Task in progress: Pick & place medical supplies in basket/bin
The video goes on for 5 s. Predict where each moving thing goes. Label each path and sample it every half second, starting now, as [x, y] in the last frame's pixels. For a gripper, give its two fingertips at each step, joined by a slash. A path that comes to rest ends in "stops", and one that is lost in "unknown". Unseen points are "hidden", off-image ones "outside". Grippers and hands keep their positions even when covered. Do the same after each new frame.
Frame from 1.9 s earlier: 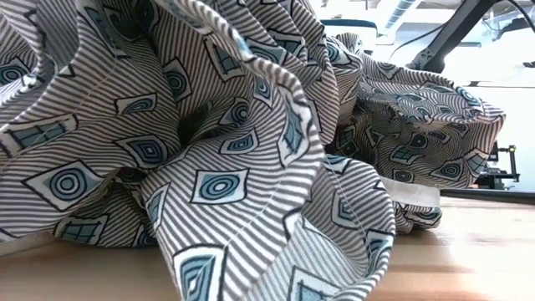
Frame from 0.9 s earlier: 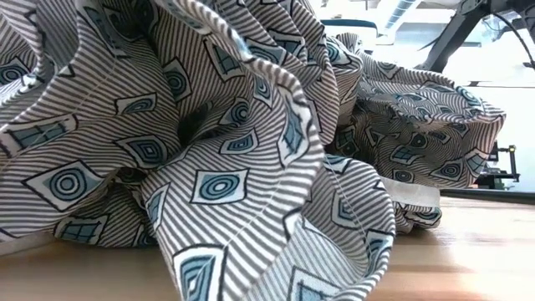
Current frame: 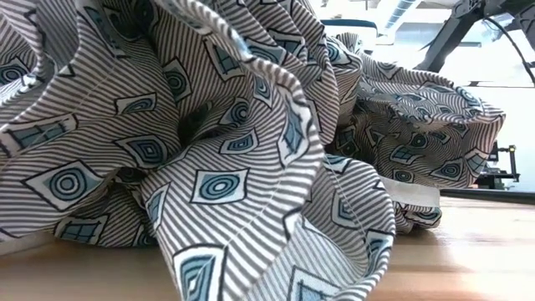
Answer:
green bandage roll: hidden hidden hidden hidden [362, 4] [336, 1] hidden hidden hidden hidden hidden
robot's right gripper: [387, 181]/[392, 182] [393, 177]/[393, 177] [415, 141]/[415, 141] [414, 81]/[414, 81] [383, 10]/[383, 10] outside outside outside outside outside outside

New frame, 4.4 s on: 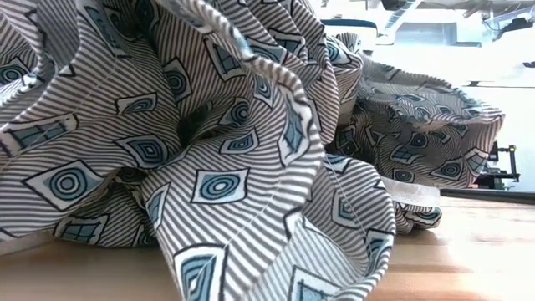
robot's left gripper: outside outside outside [150, 70]/[150, 66] [160, 104]/[162, 100] [157, 91]/[164, 76] [150, 44]/[154, 28] [162, 12]/[162, 10] outside outside outside
robot's right gripper: outside outside outside outside outside outside outside outside outside outside outside/[316, 5]

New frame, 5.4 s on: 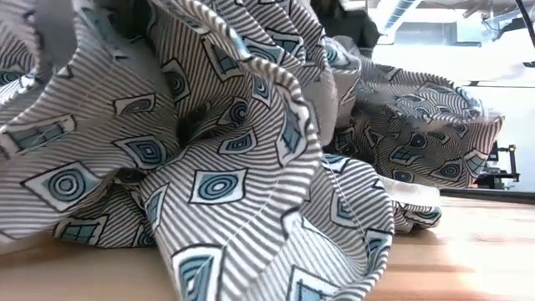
striped patterned cloth: [232, 138] [227, 164] [263, 138] [316, 86] [293, 16] [288, 6] [280, 21] hidden hidden hidden hidden
robot's right gripper: [263, 58]/[299, 88] [266, 215]/[292, 220] [370, 33]/[372, 35] outside outside outside outside [289, 44]/[289, 44] [272, 70]/[273, 70] [285, 96]/[286, 97] [270, 91]/[281, 94]

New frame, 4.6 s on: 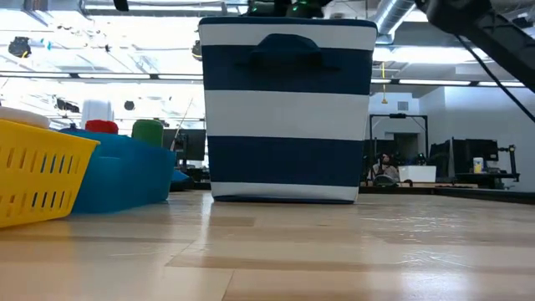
robot's left gripper: outside outside [202, 17]/[201, 2] outside [148, 20]/[148, 20] [150, 52]/[150, 52] [155, 85]/[155, 85] [154, 105]/[154, 105] stops
robot's right gripper: [280, 105]/[280, 105] [272, 83]/[286, 87] outside/[300, 8] outside outside outside outside outside outside outside outside/[392, 20]

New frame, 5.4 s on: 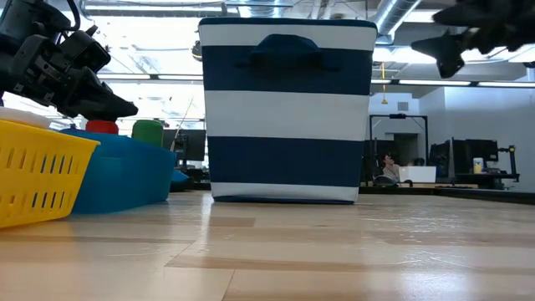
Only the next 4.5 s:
robot's right gripper: [433, 22]/[414, 46] [445, 54]/[424, 76] [437, 69]/[418, 89] stops

